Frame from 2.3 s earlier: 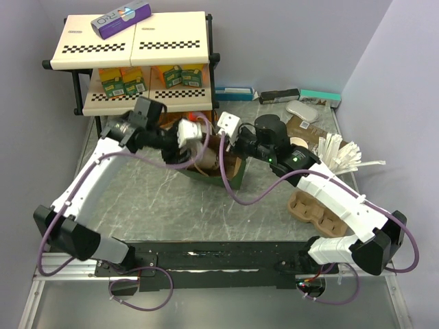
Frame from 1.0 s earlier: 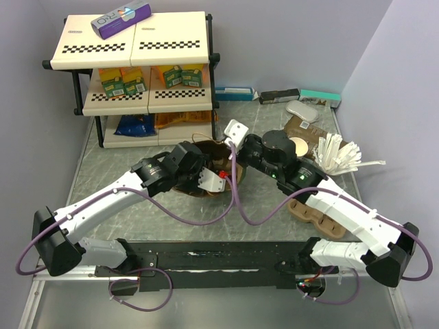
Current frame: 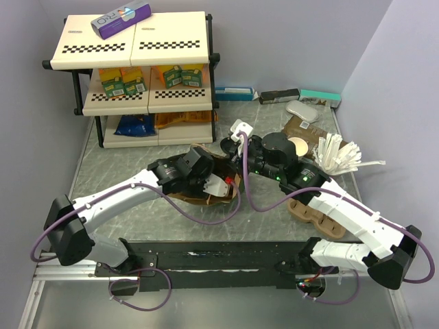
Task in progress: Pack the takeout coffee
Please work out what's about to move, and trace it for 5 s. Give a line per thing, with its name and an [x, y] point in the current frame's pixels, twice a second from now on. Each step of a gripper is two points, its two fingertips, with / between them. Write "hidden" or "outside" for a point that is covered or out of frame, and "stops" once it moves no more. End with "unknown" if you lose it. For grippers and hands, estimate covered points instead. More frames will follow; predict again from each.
robot's left gripper: [195, 162]/[191, 181] [197, 162]/[193, 181] [198, 157]/[195, 176] [199, 158]/[196, 182] [202, 160]/[198, 185] [210, 148]/[210, 174] [194, 119]/[203, 146] [169, 91]/[188, 115] [170, 86]/[192, 106] stops
robot's right gripper: [222, 159]/[222, 159] [226, 159]/[226, 159] [227, 158]/[227, 158] [228, 155]/[228, 155] [228, 156]/[228, 156] [230, 151]/[230, 151] [229, 147]/[229, 147] [251, 126]/[264, 116] [315, 137]/[323, 135] [314, 141]/[321, 139] [317, 137]/[325, 134]

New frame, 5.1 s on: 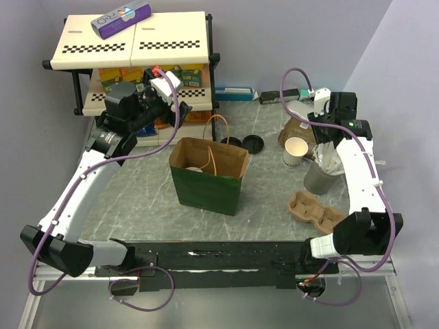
white wrapped straw: [322, 158] [322, 158] [322, 158] [322, 158] [322, 158] [322, 158] [322, 158] [317, 147] [301, 113] [265, 121] [239, 130]
robot's right gripper: [318, 137]/[325, 134] [319, 138]/[324, 136] [320, 137]/[320, 137] [326, 116]/[326, 116] [312, 137]/[323, 132] [314, 141]/[322, 137] [317, 141]/[321, 139] [321, 133]/[321, 133] [317, 90]/[317, 90] [269, 87]/[269, 87] [243, 114]/[243, 114]

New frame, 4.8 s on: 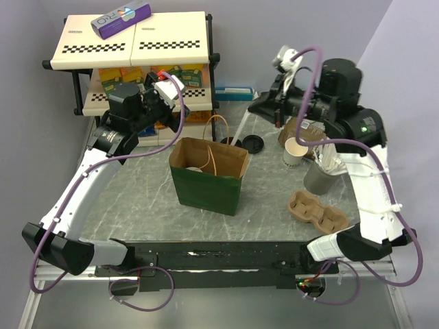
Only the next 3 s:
white wrapped straw: [240, 128] [242, 127] [242, 132] [234, 155] [236, 146] [228, 161] [215, 169]
robot's left gripper: [170, 90]/[190, 111] [168, 91]/[188, 112] [167, 90]/[187, 111] [167, 90]/[187, 111] [167, 90]/[188, 111] [167, 90]/[187, 111] [157, 87]/[181, 105]
robot's right gripper: [248, 108]/[248, 108] [252, 96]/[252, 96] [255, 114]/[255, 114] [244, 119]/[244, 119] [246, 119]/[246, 119] [236, 141]/[248, 117] [254, 109]/[280, 97]

